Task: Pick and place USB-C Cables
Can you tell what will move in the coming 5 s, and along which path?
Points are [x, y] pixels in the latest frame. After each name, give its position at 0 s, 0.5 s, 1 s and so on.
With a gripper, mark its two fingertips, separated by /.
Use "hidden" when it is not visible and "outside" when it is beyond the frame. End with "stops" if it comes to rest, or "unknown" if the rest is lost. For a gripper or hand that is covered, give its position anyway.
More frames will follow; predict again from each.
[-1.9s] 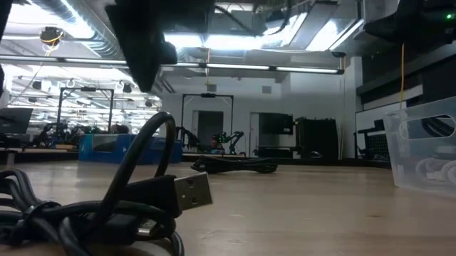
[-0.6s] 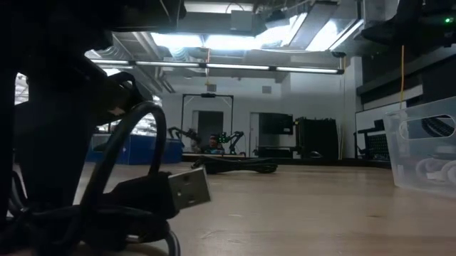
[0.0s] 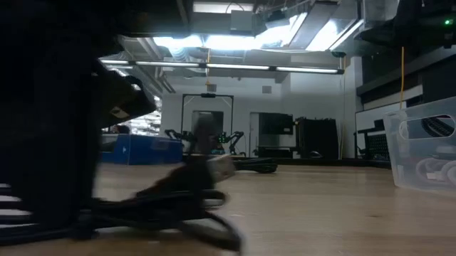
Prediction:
black bundled USB cable: [118, 201] [329, 39] [375, 87] [422, 136] [440, 156] stops
black bundled USB cable: [234, 165] [234, 165] [234, 165] [234, 165] [234, 165] [234, 165] [234, 165] [234, 165] [229, 164] [269, 144] [339, 110]
robot's left gripper: [81, 234]/[78, 235] [333, 50]/[333, 50] [443, 7]/[443, 7] outside outside [326, 63]/[331, 62] [262, 117]/[267, 115] [230, 148]/[233, 149] [224, 161]/[227, 165] [206, 180]/[208, 184] [312, 101]/[314, 98]
robot's right gripper: [367, 28]/[369, 31] [371, 18]/[372, 22] outside outside outside outside [374, 2]/[374, 6] [371, 13]/[372, 17] stops

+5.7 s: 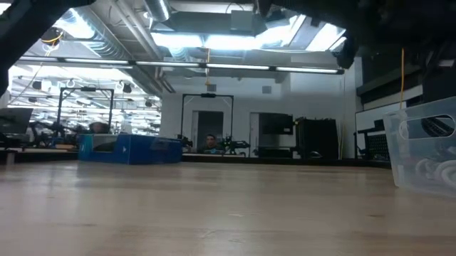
black bundled USB cable: [438, 63] [436, 98] [435, 134] stops
robot's left gripper: outside outside outside [361, 27]/[372, 13] [245, 55]/[248, 48] [189, 34]/[189, 27] [148, 45]/[146, 35] [128, 63]/[124, 53] [123, 66]/[118, 56] [119, 71]/[112, 61] [120, 71]/[112, 62]
robot's right gripper: [374, 9]/[375, 13] [374, 9]/[375, 13] [374, 9]/[375, 13] [373, 10]/[374, 14] [366, 26]/[367, 30] [363, 42]/[364, 46] [362, 47]/[363, 52] [363, 50]/[362, 54] [361, 52]/[360, 56] [382, 42]/[375, 46] [382, 42]/[375, 46]

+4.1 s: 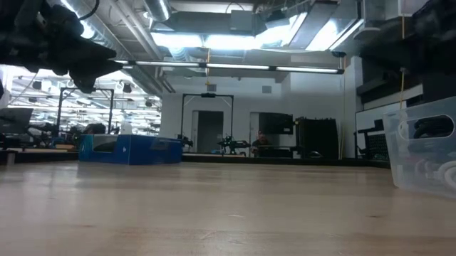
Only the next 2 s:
robot's right gripper: [369, 40]/[365, 44] [382, 42]/[375, 46] stops

